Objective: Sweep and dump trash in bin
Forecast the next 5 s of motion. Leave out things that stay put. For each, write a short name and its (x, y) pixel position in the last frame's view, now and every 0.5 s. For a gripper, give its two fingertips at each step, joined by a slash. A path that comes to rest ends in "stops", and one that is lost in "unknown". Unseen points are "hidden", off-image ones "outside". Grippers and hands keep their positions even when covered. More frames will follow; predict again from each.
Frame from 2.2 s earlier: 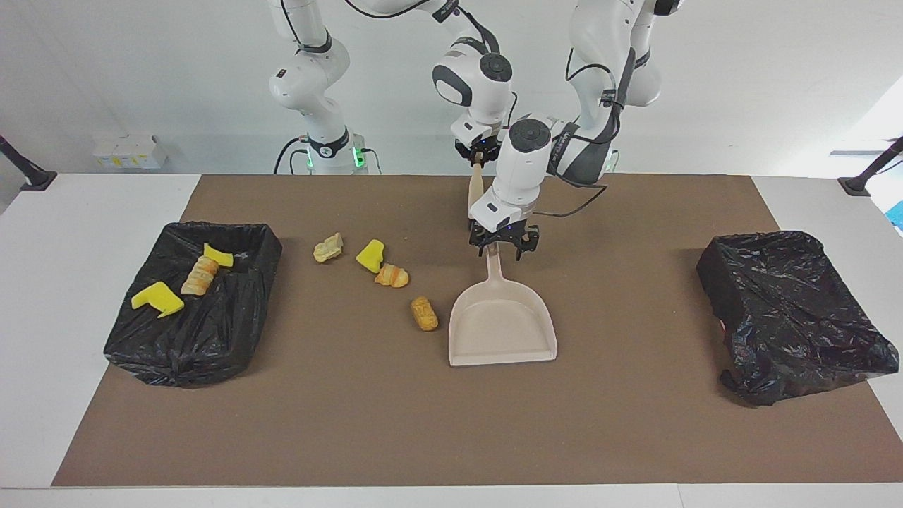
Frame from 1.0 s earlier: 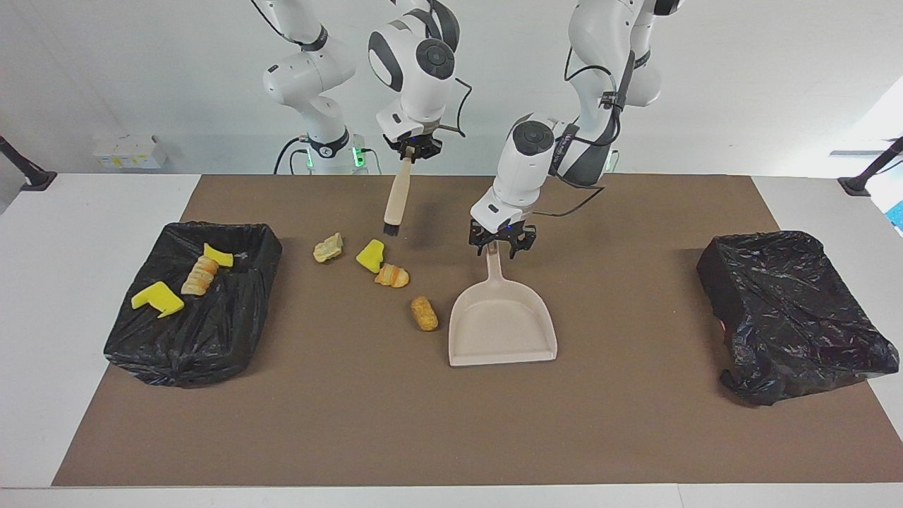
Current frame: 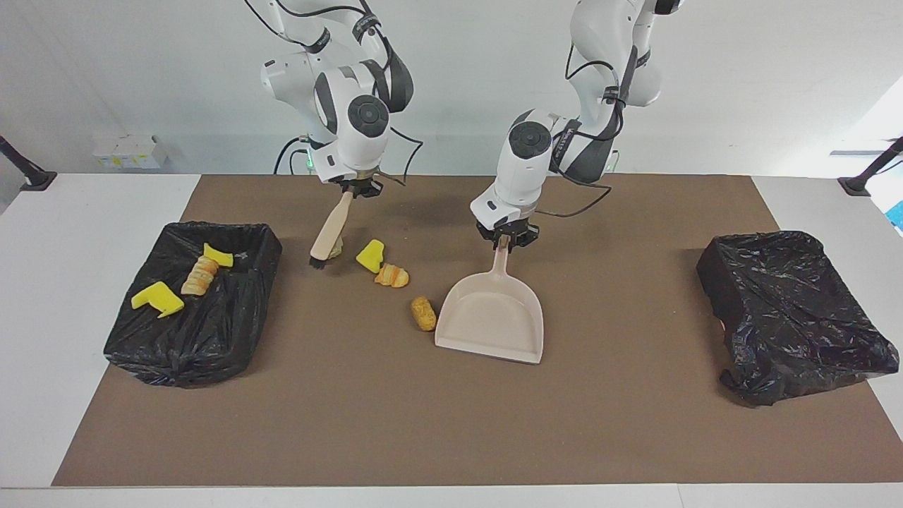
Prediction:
beige hand brush: (332, 230) (311, 231) (342, 239) (388, 250) (431, 251) (439, 242) (408, 255) (426, 265) (452, 258) (438, 253) (410, 283)
beige dustpan: (491, 310) (488, 299) (481, 289) (477, 275) stops
pale bread piece: (327, 248) (329, 248) (356, 248) (400, 252) (443, 252) (461, 246) (456, 253) (458, 253) (473, 248) stops
yellow sponge piece: (370, 255) (370, 255) (376, 257) (416, 269) (464, 287) (480, 284) (484, 286) stops
small striped croissant: (392, 275) (392, 275) (393, 277) (404, 289) (430, 296) (433, 296) (434, 295) (446, 284) (468, 270) stops
golden brown nugget: (423, 313) (413, 302) (414, 303) (416, 309) (419, 315) (419, 315) (420, 314) (439, 303) (446, 292) stops
robot's left gripper: (495, 249)/(508, 251) (519, 239)/(530, 245) (530, 241)/(538, 250) (534, 234)/(540, 244) stops
robot's right gripper: (346, 191)/(355, 195) (326, 196)/(334, 200) (356, 204)/(364, 208) (400, 219)/(409, 223) (434, 217)/(443, 218) (432, 197)/(441, 195) (386, 223)/(396, 222) (384, 250)/(393, 248) (431, 225)/(440, 221) (426, 211)/(436, 208) (390, 249)/(400, 247)

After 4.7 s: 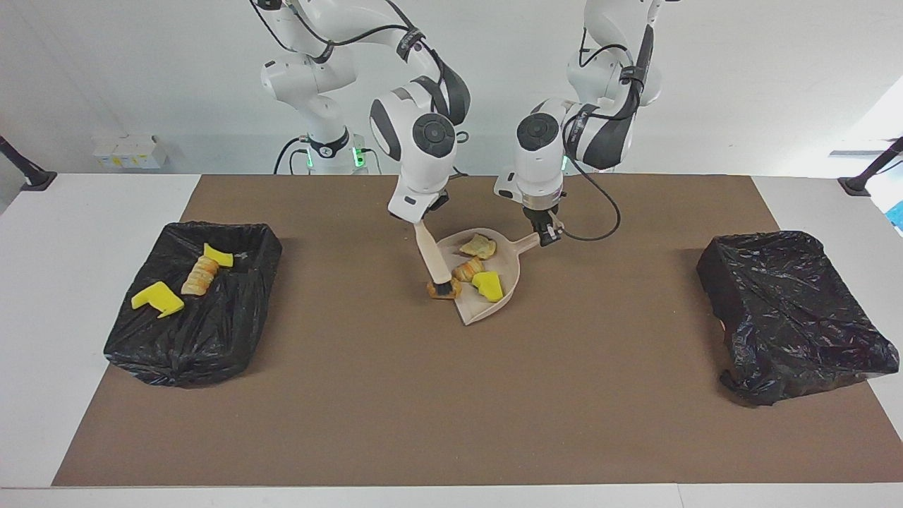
beige hand brush: (430, 253) (423, 277) (459, 259) (431, 266) (446, 239) (481, 209) stops
beige dustpan: (480, 271) (482, 268) (485, 264) (497, 262) (545, 245) (612, 233) (674, 242) (738, 255) (799, 261) (830, 256) (854, 253)
pale bread piece: (477, 247) (480, 243) (484, 236) (496, 234) (543, 215) (607, 202) (661, 209) (720, 223) (771, 231) (787, 230) (773, 260)
yellow sponge piece: (487, 285) (493, 281) (506, 274) (515, 273) (566, 258) (638, 246) (703, 252) (769, 266) (829, 272) (851, 272) (857, 272)
small striped croissant: (468, 270) (474, 265) (486, 257) (496, 255) (543, 238) (610, 224) (669, 232) (730, 246) (787, 252) (806, 251) (756, 258)
golden brown nugget: (443, 288) (454, 284) (485, 274) (489, 274) (536, 256) (606, 244) (670, 253) (735, 267) (790, 276) (807, 278) (764, 288)
robot's left gripper: (538, 235)/(544, 245) (540, 231)/(546, 241) (542, 229)/(548, 238) (553, 230)/(559, 240) (607, 215)/(613, 225) (678, 197)/(686, 207) (737, 195)/(749, 204) (798, 211)/(812, 221) (887, 211)/(901, 221) outside outside
robot's right gripper: (411, 218)/(421, 216) (400, 252)/(410, 250) (443, 225)/(452, 222) (415, 234)/(425, 232) (433, 208)/(442, 208) (471, 181)/(480, 180) (471, 182)/(480, 182) (453, 194)/(487, 194) (365, 219)/(407, 211) (259, 219)/(310, 214) (201, 189)/(253, 190)

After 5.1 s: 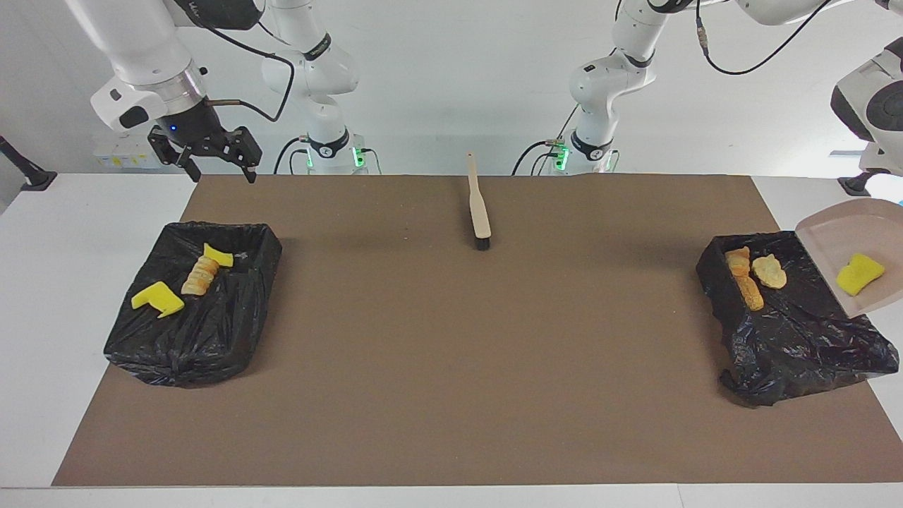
beige dustpan: (862, 253) (874, 247) (869, 239) (802, 247) (741, 277) (683, 307) (640, 322) (585, 333) (524, 341) (504, 340) (496, 339)
yellow sponge piece: (859, 272) (868, 271) (823, 286) hidden hidden (811, 289) stops
robot's left gripper: outside outside outside (882, 163)/(898, 174) (780, 203)/(796, 211) (696, 232)/(713, 236) (619, 253)/(634, 255) (556, 265)/(571, 267) (507, 276)/(521, 276) (489, 268)/(502, 269) (484, 273)/(497, 273)

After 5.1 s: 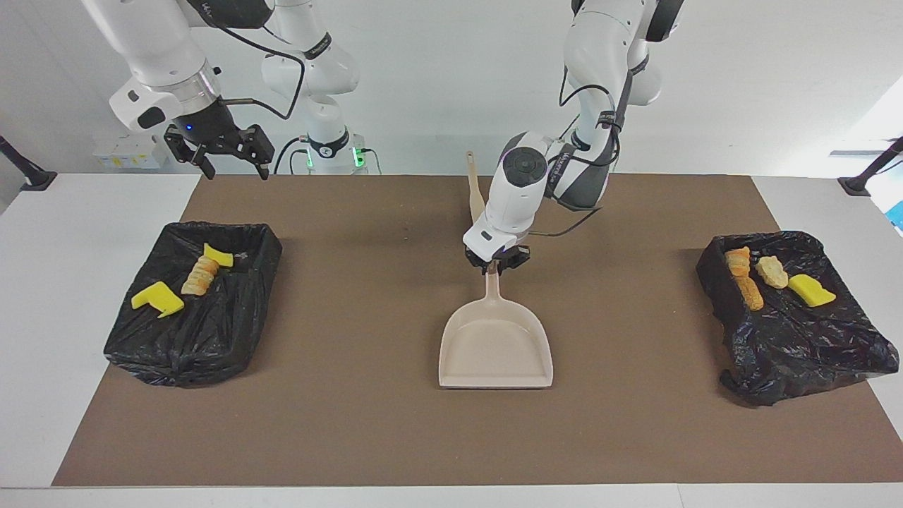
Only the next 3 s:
robot's left gripper: (484, 273)/(497, 273) (482, 272)/(497, 273) (479, 268)/(508, 269) (523, 265)/(562, 262) (610, 227)/(654, 228) (666, 197)/(717, 199) (703, 189)/(755, 188)

